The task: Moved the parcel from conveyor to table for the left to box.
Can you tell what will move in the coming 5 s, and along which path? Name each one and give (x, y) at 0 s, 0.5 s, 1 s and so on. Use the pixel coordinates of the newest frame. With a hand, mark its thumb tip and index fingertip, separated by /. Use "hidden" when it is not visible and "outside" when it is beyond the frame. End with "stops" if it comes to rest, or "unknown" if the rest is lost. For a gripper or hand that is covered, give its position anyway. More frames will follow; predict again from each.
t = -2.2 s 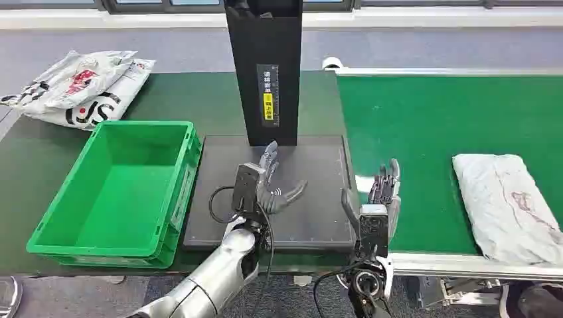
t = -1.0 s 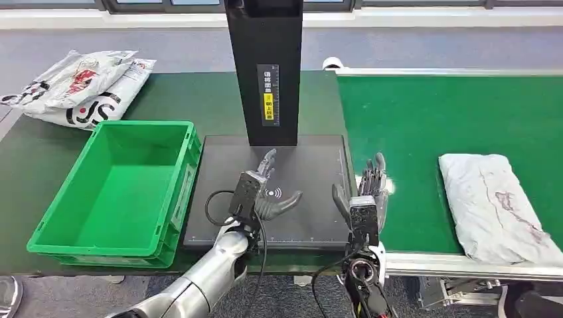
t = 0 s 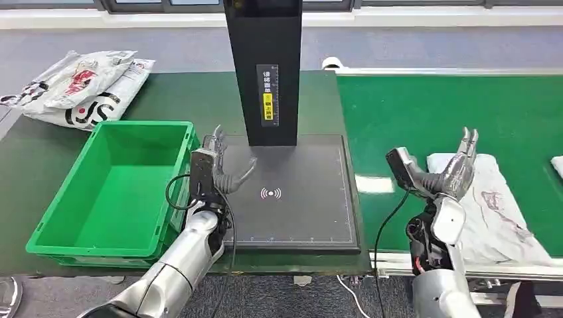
white parcel with faint red print: (481, 209) (476, 209) (470, 209) (464, 208) (425, 183) (343, 134) (310, 145) (289, 174) (283, 179) (290, 179) (294, 177)
long white parcel with red print: (559, 167) (558, 172) (556, 176) (554, 180) (553, 187) (552, 193) (552, 199) (551, 203) (549, 207) (546, 210) (542, 212)
left robot hand: (255, 158)/(220, 126) (245, 167)/(209, 133) (242, 171)/(207, 136) (238, 170)/(205, 136) (233, 170)/(198, 137) (226, 170)/(188, 137) (230, 165)/(191, 128) (230, 165)/(193, 129) (244, 169)/(208, 131) (262, 183)/(251, 156) (274, 194)/(282, 176)
right robot hand: (401, 151)/(465, 128) (417, 176)/(476, 172) (421, 216)/(463, 204) (430, 217)/(457, 206) (410, 190)/(430, 175) (366, 137)/(377, 112) (292, 162)/(295, 141) (272, 197)/(267, 169) (303, 169)/(329, 131) (323, 153)/(351, 121) (339, 141)/(368, 113)

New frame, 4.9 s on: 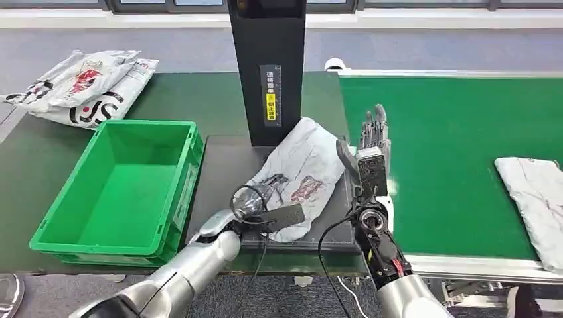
white parcel with faint red print: (296, 178) (290, 174) (246, 170) (176, 167) (106, 163) (105, 181) (115, 185) (119, 185) (118, 190) (114, 199) (108, 204)
long white parcel with red print: (544, 212) (537, 212) (531, 212) (526, 212) (521, 212) (514, 212) (508, 212) (502, 212) (496, 211) (490, 211) (483, 210)
left robot hand: (276, 195)/(285, 177) (266, 191)/(268, 173) (218, 181)/(210, 163) (144, 168)/(125, 148) (70, 155)/(40, 133) (71, 164)/(33, 146) (94, 169)/(33, 139) (108, 160)/(39, 122) (109, 162)/(58, 126) (111, 164)/(84, 134) outside
right robot hand: (340, 141)/(369, 112) (336, 144)/(366, 115) (340, 151)/(371, 122) (348, 160)/(380, 132) (355, 170)/(389, 142) (355, 176)/(388, 149) (357, 177)/(392, 151) (362, 177)/(398, 152) (362, 177)/(398, 152) (367, 178)/(403, 155) (375, 185)/(412, 162)

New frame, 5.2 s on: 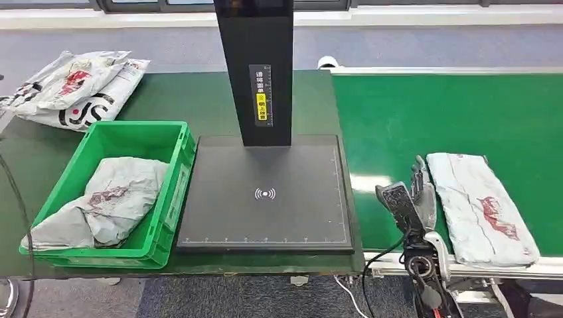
long white parcel with red print: (480, 210) (475, 211) (470, 211) (465, 211) (460, 210) (452, 211) (439, 209) (391, 180) (333, 144) (292, 135) (273, 166)
white parcel with dark red print: hidden hidden hidden hidden hidden hidden (561, 164) (560, 168) (559, 172) (558, 177) (557, 184)
left robot hand: outside (39, 85)/(51, 53) (224, 156)/(207, 105) (255, 162)/(236, 118) (267, 170)/(247, 130) (264, 174)/(243, 135) (256, 178)/(235, 141) (245, 174)/(220, 138) (234, 167)/(204, 133) (219, 163)/(184, 131) (199, 163)/(159, 133)
right robot hand: (378, 187)/(415, 164) (386, 185)/(425, 163) (390, 173)/(440, 145) (404, 184)/(460, 164) (414, 209)/(474, 201) (423, 227)/(460, 219) (427, 231)/(451, 220) (393, 210)/(412, 197) (350, 184)/(364, 169) (317, 174)/(330, 152) (301, 191)/(316, 153)

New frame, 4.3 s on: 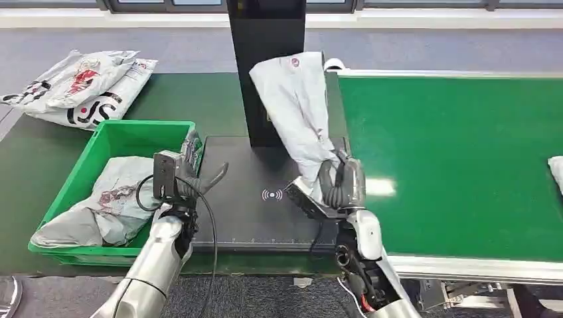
long white parcel with red print: (299, 123) (280, 154) (262, 185) (253, 204) (254, 204) (257, 204) (263, 203) (261, 202) (249, 180) (217, 122) (176, 115)
white parcel with dark red print: (559, 174) (557, 181) (556, 189) (554, 196) (552, 202) (550, 207) (548, 211) (545, 213) (541, 212) (536, 212) (531, 211)
left robot hand: (227, 163)/(194, 130) (207, 163)/(169, 132) (187, 163)/(144, 135) (181, 163)/(133, 135) (220, 179)/(185, 141) (247, 200)/(231, 162) (248, 197)/(255, 178) (243, 194)/(246, 178) (234, 174)/(232, 158) (206, 123)/(191, 104) (174, 115)/(156, 98)
right robot hand: (324, 168)/(336, 152) (307, 184)/(322, 153) (291, 201)/(307, 154) (288, 197)/(317, 147) (328, 172)/(347, 139) (335, 159)/(353, 135) (328, 154)/(343, 129) (335, 157)/(350, 133) (340, 162)/(356, 137) (344, 170)/(361, 145) (345, 163)/(364, 138)

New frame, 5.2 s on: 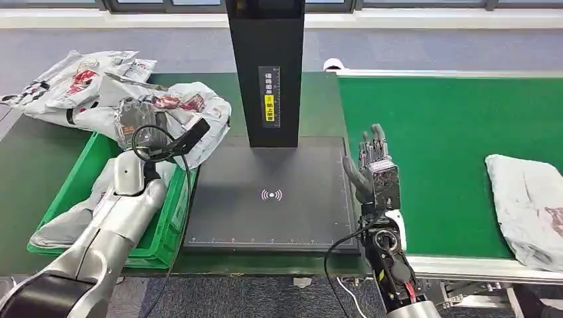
long white parcel with red print: (158, 117) (84, 164) (77, 170) (77, 170) (91, 167) (108, 164) (121, 161) stops
white parcel with dark red print: (529, 211) (522, 210) (515, 210) (509, 210) (504, 210) (499, 210) (494, 210) (487, 210) (480, 210) (474, 210) (469, 210)
left robot hand: (160, 116)/(142, 100) (101, 161)/(83, 147) (95, 163)/(77, 151) (95, 163)/(77, 151) (98, 143)/(70, 131) (102, 118)/(63, 106) (114, 102)/(67, 88) (161, 121)/(120, 97) (209, 139)/(173, 106) (247, 157)/(217, 117) (249, 176)/(223, 137)
right robot hand: (346, 158)/(365, 134) (341, 169)/(360, 146) (343, 173)/(361, 148) (343, 173)/(361, 148) (345, 172)/(364, 148) (348, 170)/(367, 147) (352, 169)/(373, 145) (359, 170)/(391, 141) (366, 171)/(408, 137) (381, 178)/(432, 143) (425, 205)/(482, 184)

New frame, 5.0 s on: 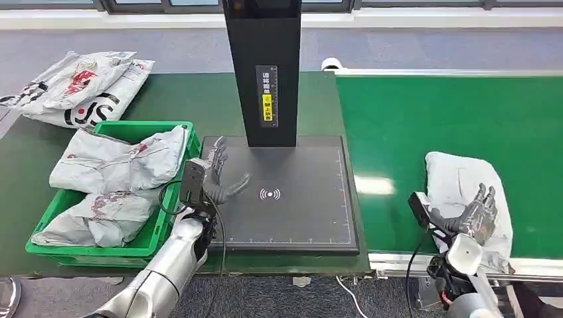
white parcel with dark red print: (469, 210) (462, 211) (451, 199) (437, 180) (419, 147) (363, 120) (283, 148) (256, 181) (259, 189) (262, 198) (264, 203)
left robot hand: (249, 176)/(223, 137) (251, 175)/(226, 138) (250, 177)/(224, 140) (247, 180)/(220, 144) (241, 180)/(213, 144) (237, 173)/(206, 137) (235, 165)/(203, 129) (231, 162)/(198, 126) (229, 165)/(194, 128) (227, 167)/(191, 129) (227, 169)/(194, 131)
right robot hand: (425, 205)/(482, 184) (432, 222)/(476, 209) (433, 221)/(466, 210) (430, 207)/(455, 194) (422, 184)/(442, 170) (377, 168)/(394, 152) (304, 193)/(316, 173) (283, 210)/(297, 185) (295, 194)/(316, 161) (306, 177)/(334, 137) (314, 166)/(344, 124)

